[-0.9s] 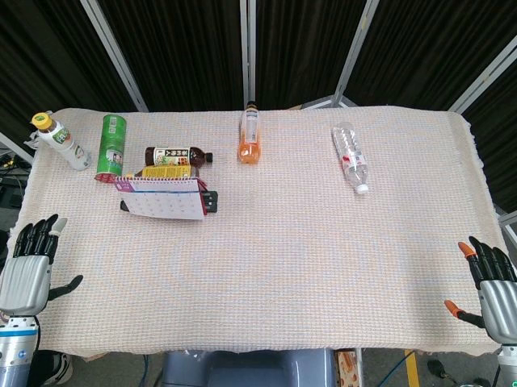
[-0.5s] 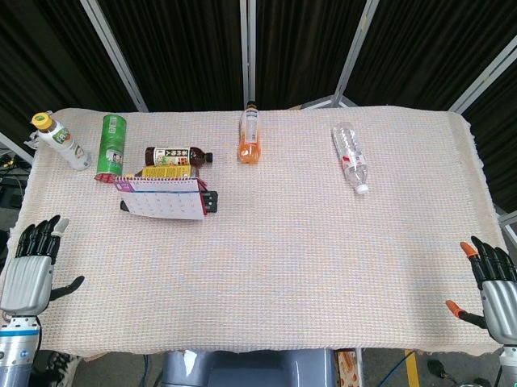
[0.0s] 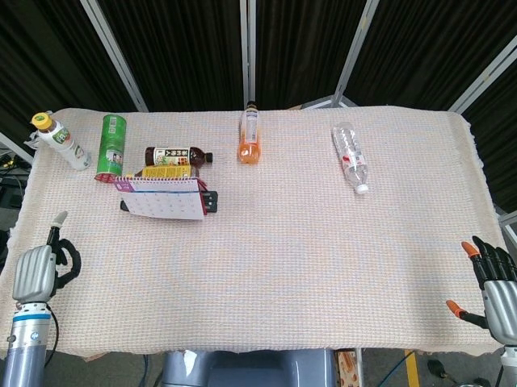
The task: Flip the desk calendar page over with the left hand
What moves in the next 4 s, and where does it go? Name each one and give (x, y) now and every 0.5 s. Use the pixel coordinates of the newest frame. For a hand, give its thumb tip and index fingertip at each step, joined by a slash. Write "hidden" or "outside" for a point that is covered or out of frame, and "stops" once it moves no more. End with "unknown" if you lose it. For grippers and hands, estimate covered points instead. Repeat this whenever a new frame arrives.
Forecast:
white spiral desk calendar: (162, 198) (162, 198) (162, 198) (162, 197) (164, 195) (166, 195) (162, 176) stops
left robot hand: (62, 241)/(65, 212) (99, 238)/(102, 213) (121, 235)/(123, 212) (130, 233)/(135, 210) (134, 227)/(139, 206) (148, 220)/(154, 200) (148, 208)/(150, 173) (144, 209)/(141, 162) (143, 219)/(138, 165)

